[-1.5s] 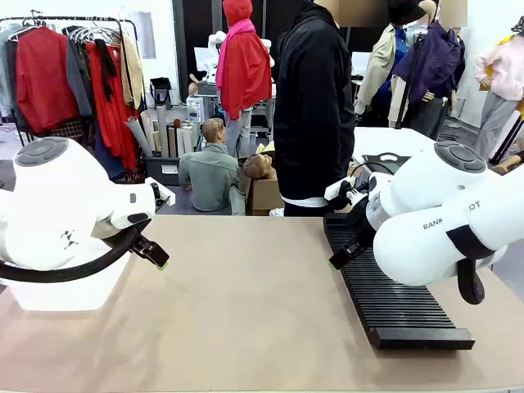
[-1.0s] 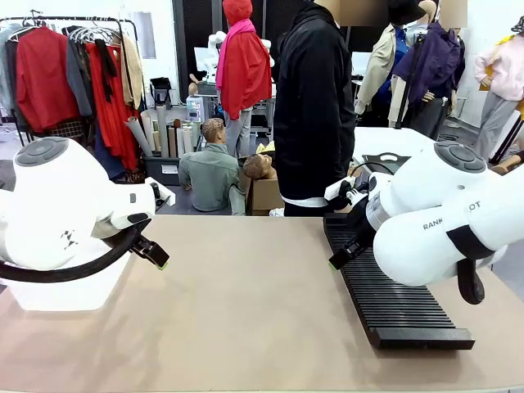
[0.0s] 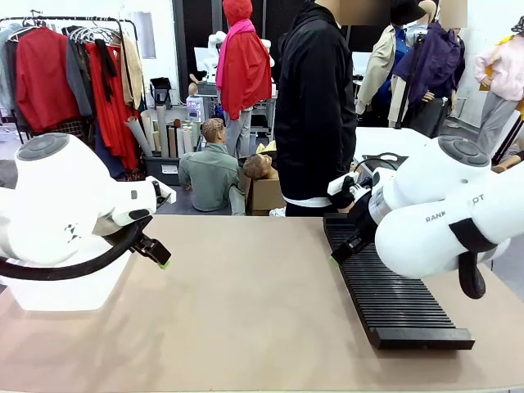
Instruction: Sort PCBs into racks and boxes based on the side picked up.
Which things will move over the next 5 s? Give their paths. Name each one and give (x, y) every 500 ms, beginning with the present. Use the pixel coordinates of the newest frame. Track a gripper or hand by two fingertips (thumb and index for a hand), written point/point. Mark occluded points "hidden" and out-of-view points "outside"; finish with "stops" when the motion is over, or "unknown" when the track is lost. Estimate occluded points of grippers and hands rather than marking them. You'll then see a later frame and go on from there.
black tray: (403, 170) (404, 170) (405, 170) (395, 159) (356, 157) (306, 168) (261, 178) (250, 183) (261, 183) (255, 191) (253, 201)
green circuit board: hidden hidden hidden hidden (348, 163) (283, 174) (234, 182) (222, 180) (234, 173) (234, 161) (247, 166)
green circuit board: hidden hidden hidden (394, 155) (356, 154) (314, 166) (277, 176) (269, 180) (280, 181) (275, 188) (273, 198)
hand on the left: outside outside outside (396, 163)/(394, 170) (332, 162)/(327, 169) (258, 168)/(252, 174) (235, 172)/(213, 178) (232, 173)/(207, 176) (242, 172)/(224, 170) (242, 153)/(232, 157) (250, 156)/(242, 159)
hand on the right: outside outside (383, 148)/(386, 152) (380, 136)/(374, 141) (377, 140)/(370, 146) (351, 154)/(348, 162) (320, 170)/(313, 178) (313, 178)/(305, 185) (323, 180)/(316, 188) (317, 185)/(311, 195) (314, 194)/(309, 205)
robot's left gripper: (166, 264)/(138, 249) (151, 231)/(125, 224) (127, 195)/(108, 197) (92, 175)/(80, 184) (53, 159)/(40, 173) (36, 150)/(26, 167) stops
robot's right gripper: (362, 241)/(336, 259) (371, 216)/(347, 227) (388, 203)/(370, 206) (421, 198)/(404, 190) (448, 189)/(434, 172) (456, 190)/(446, 169) (456, 188)/(450, 165) stops

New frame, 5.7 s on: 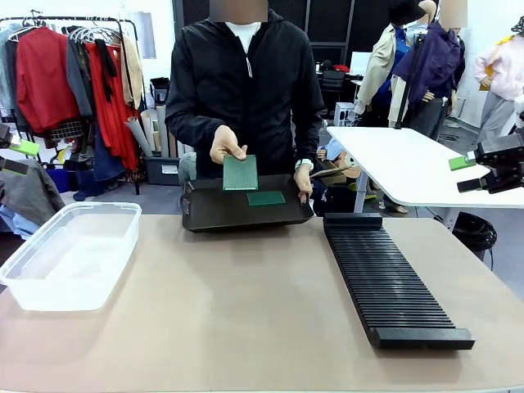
green circuit board: (240, 172) (238, 177) (240, 177) (241, 177) (244, 180) (246, 183) (244, 185) (243, 187) (242, 188) stops
green circuit board: (265, 198) (264, 201) (267, 199) (270, 197) (274, 197) stops
hand on the left: (243, 157)/(237, 161) (242, 162)/(235, 165) (244, 162)/(236, 165) (245, 162)/(238, 165) (248, 164)/(240, 168) (249, 168)/(241, 170) (248, 170)/(240, 173) (247, 172)/(238, 175) (246, 174)/(237, 176) stops
hand on the right: (305, 192)/(302, 201) (305, 194)/(302, 205) (308, 192)/(305, 204) (311, 190)/(307, 202) (314, 191)/(311, 202) stops
robot's left gripper: (36, 151)/(27, 168) (36, 151)/(27, 168) (67, 155)/(62, 174) (110, 163)/(107, 184) (149, 174)/(149, 194) (169, 163)/(172, 185) (192, 169)/(195, 190) (207, 171)/(209, 193) (224, 175)/(224, 196) (238, 176)/(237, 196) (242, 180)/(242, 194)

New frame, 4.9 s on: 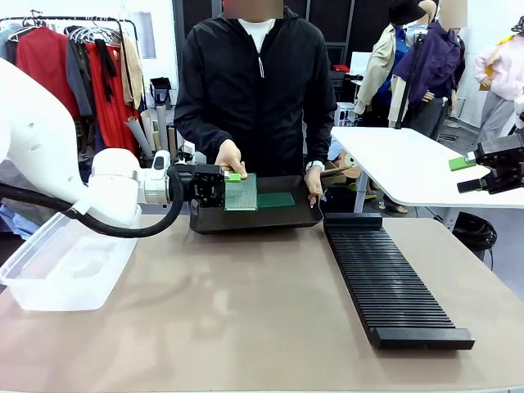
black tray: (255, 204) (255, 205) (254, 205) (254, 205) (254, 205) (254, 204) (251, 204) (249, 204) (249, 197) (251, 194) (256, 193)
green circuit board: (241, 192) (241, 191) (241, 191) (241, 191) (241, 191) (241, 191) (235, 187) (209, 180) (158, 181) (115, 192) (102, 203)
hand on the left: (245, 177)/(237, 179) (245, 175)/(237, 178) (245, 175)/(236, 178) (244, 175)/(236, 178) (243, 171)/(235, 175) (222, 180)/(216, 187) (191, 203)/(188, 211) (187, 201)/(185, 210) (187, 197)/(184, 203) (190, 192)/(187, 201) (195, 189)/(193, 199)
hand on the right: (315, 194)/(312, 205) (315, 194)/(311, 205) (314, 194)/(311, 206) (314, 195)/(311, 206) (314, 195)/(311, 206) (314, 194)/(310, 205) (311, 194)/(308, 205) (309, 194)/(306, 205) (309, 186)/(305, 197) (311, 183)/(307, 194) (317, 184)/(313, 195)
robot's left gripper: (241, 179)/(241, 195) (243, 184)/(243, 190) (243, 187)/(243, 188) (243, 188)/(243, 188) (243, 188)/(243, 189) (243, 188)/(243, 189) (242, 188)/(242, 188) (211, 175)/(211, 175) (160, 177)/(160, 178) (108, 190)/(107, 191) (90, 205)/(90, 205)

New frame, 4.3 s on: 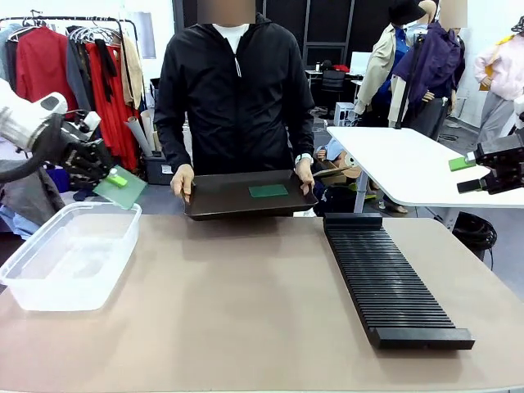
green circuit board: (120, 188) (107, 199) (95, 210) (90, 222) (97, 237) (100, 248) (99, 256) (94, 265) stops
green circuit board: (269, 191) (274, 191) (280, 191) (280, 191) (274, 192) (269, 192) stops
hand on the left: (187, 193)/(184, 201) (193, 190)/(191, 200) (198, 188)/(197, 198) (198, 186)/(197, 197) (191, 188)/(189, 198) (186, 187)/(184, 198) stops
hand on the right: (309, 183)/(305, 193) (315, 184)/(311, 195) (321, 185)/(317, 196) (321, 186)/(317, 197) (314, 186)/(310, 198) (309, 186)/(306, 197) (309, 184)/(305, 196) (308, 183)/(304, 196) (279, 181)/(296, 193) (250, 179)/(287, 191) (251, 182)/(289, 191)
robot's left gripper: (126, 184)/(125, 185) (93, 200)/(92, 201) (88, 210)/(87, 210) (95, 220)/(94, 221) (101, 237)/(100, 238) (106, 248)/(105, 249) (108, 249)/(99, 252) (105, 235)/(80, 241) (105, 220)/(74, 225) stops

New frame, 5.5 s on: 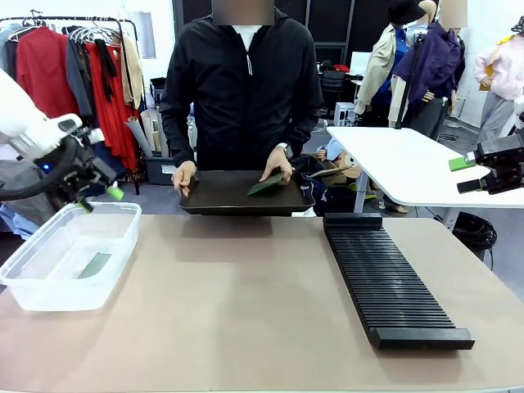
green circuit board: (266, 184) (272, 188) (273, 190) (273, 190) (268, 180) (266, 164) (263, 174) (262, 177) (260, 176) stops
hand on the right: (261, 180)/(284, 180) (270, 180)/(278, 180) (272, 181)/(278, 182) (271, 180)/(278, 182) (266, 171)/(272, 173) (261, 156)/(269, 158) (258, 165)/(266, 167) (256, 167)/(264, 169) (255, 166)/(263, 168) stops
robot's left gripper: (118, 201)/(90, 212) (121, 145)/(118, 169) (121, 151)/(123, 177) stops
robot's right gripper: (457, 189)/(450, 167) (457, 189)/(450, 167) (457, 189)/(450, 167) (457, 189)/(450, 167) (457, 189)/(450, 167) (457, 189)/(450, 167) (457, 189)/(450, 167) (457, 189)/(450, 167) (442, 180)/(437, 156) (397, 179)/(395, 153) (368, 182)/(367, 156)

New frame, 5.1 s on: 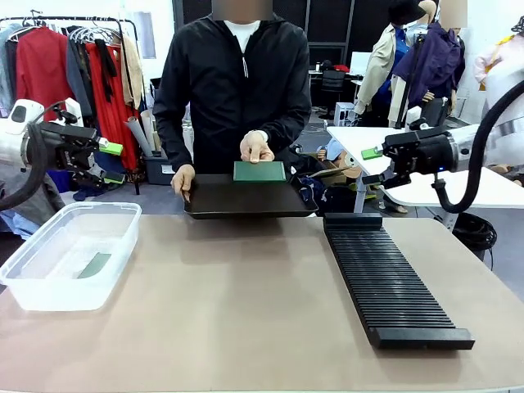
robot's right gripper: (364, 181)/(363, 156) (338, 181)/(339, 155) (324, 183)/(323, 152) (308, 178)/(307, 148) (296, 179)/(294, 151) (285, 172)/(283, 145) (280, 173)/(277, 146) (279, 172)/(276, 147) (274, 166)/(272, 155) (272, 162)/(272, 162) (272, 163)/(272, 162)

